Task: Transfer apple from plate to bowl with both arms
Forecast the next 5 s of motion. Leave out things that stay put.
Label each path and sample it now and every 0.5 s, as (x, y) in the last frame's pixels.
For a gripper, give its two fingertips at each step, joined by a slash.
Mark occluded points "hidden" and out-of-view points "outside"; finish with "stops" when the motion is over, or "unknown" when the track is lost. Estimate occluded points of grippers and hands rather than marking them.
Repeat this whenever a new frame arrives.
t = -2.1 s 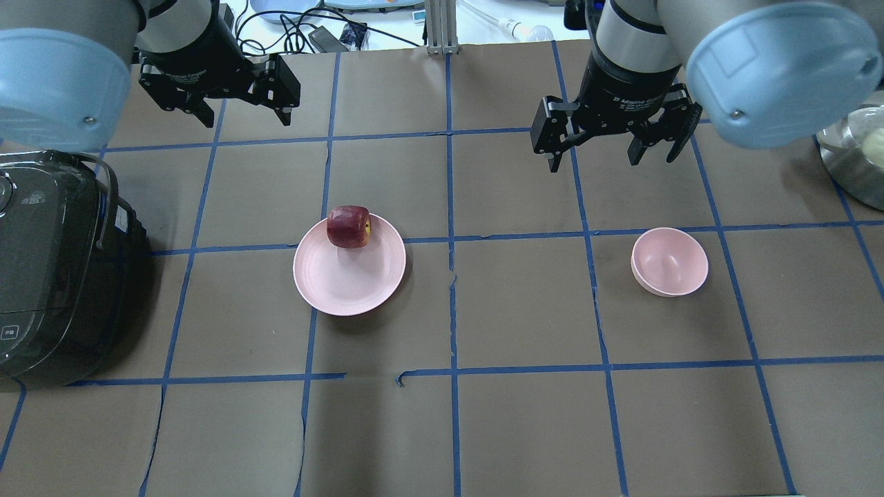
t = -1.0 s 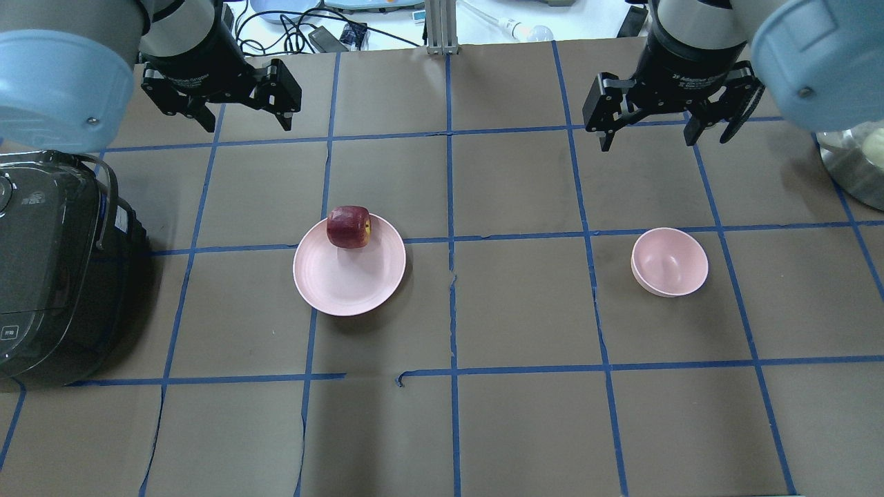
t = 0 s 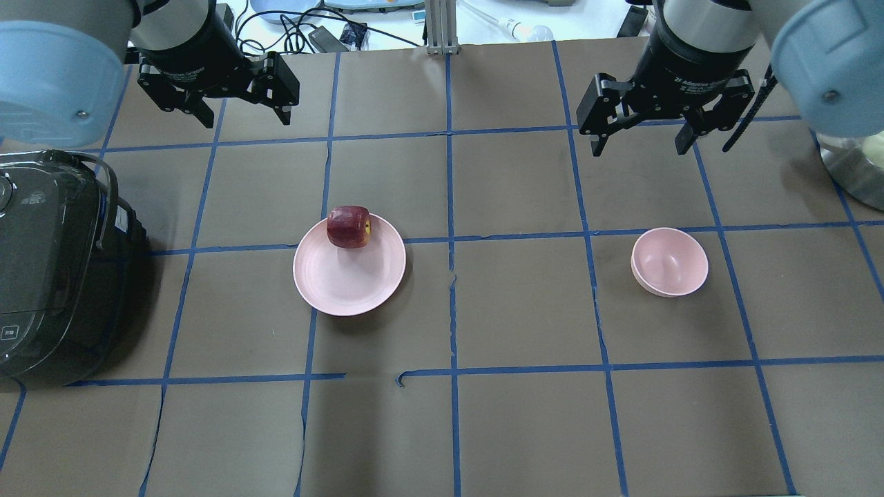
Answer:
red apple: (348, 226) (348, 226) (348, 226) (348, 226) (348, 226) (348, 227) (347, 227) (344, 224) (338, 213) (327, 203) (313, 192)
small pink bowl: (670, 262) (670, 262) (670, 262) (670, 262) (670, 262) (670, 262) (670, 262) (670, 262) (670, 262) (659, 249) (579, 243)
robot's left gripper: (215, 123)/(285, 119) (217, 129)/(286, 125) (225, 140)/(293, 136) (283, 169)/(340, 165) (309, 202)/(360, 198) (316, 219)/(365, 215) (323, 223)/(370, 220) (333, 227)/(368, 223) (324, 210)/(362, 207) (312, 201)/(352, 198) (298, 189)/(340, 187)
robot's right gripper: (598, 151)/(675, 150) (601, 157)/(679, 156) (601, 157)/(680, 156) (608, 157)/(686, 154) (661, 155)/(739, 145) (735, 176)/(801, 169) (703, 233)/(757, 226) (676, 257)/(724, 253) (685, 264)/(706, 263) (689, 255)/(692, 255) (607, 251)/(609, 251)

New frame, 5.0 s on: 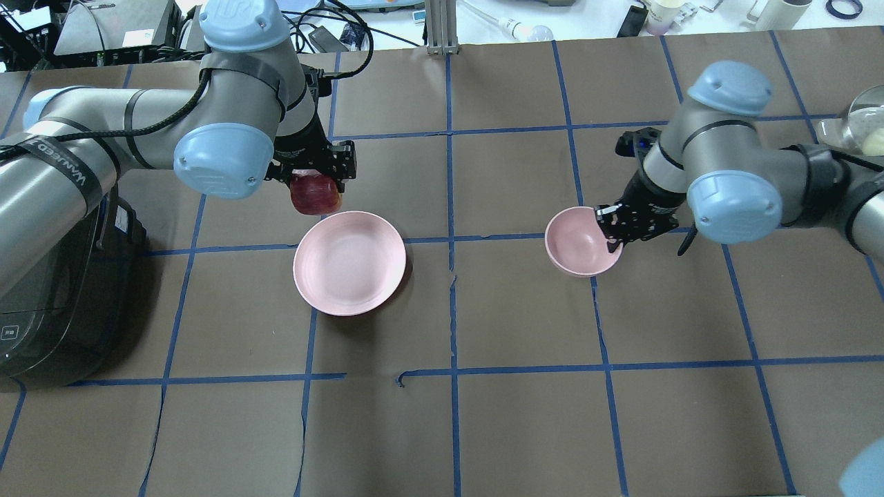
red apple: (314, 192) (311, 192) (317, 193) (373, 204) (433, 219) (520, 256) (527, 263) (529, 272) (529, 280) stops
small pink bowl: (583, 242) (531, 264) (526, 275) stops
robot's left gripper: (298, 189)/(340, 188) (295, 189)/(337, 188) (298, 189)/(340, 188) (328, 194)/(371, 192) (417, 217)/(461, 211) (493, 250)/(535, 241) (501, 257)/(541, 249) (504, 263)/(544, 255) (496, 261)/(548, 251) (451, 225)/(508, 218) (311, 176)/(377, 172)
robot's right gripper: (614, 249)/(617, 249) (559, 274)/(561, 275) (553, 280)/(563, 281) (568, 239)/(617, 242) (635, 180)/(697, 182) (697, 163)/(765, 171) (704, 164)/(772, 173) (705, 165)/(773, 174) (707, 164)/(774, 173) (709, 156)/(778, 165) (661, 149)/(732, 152)

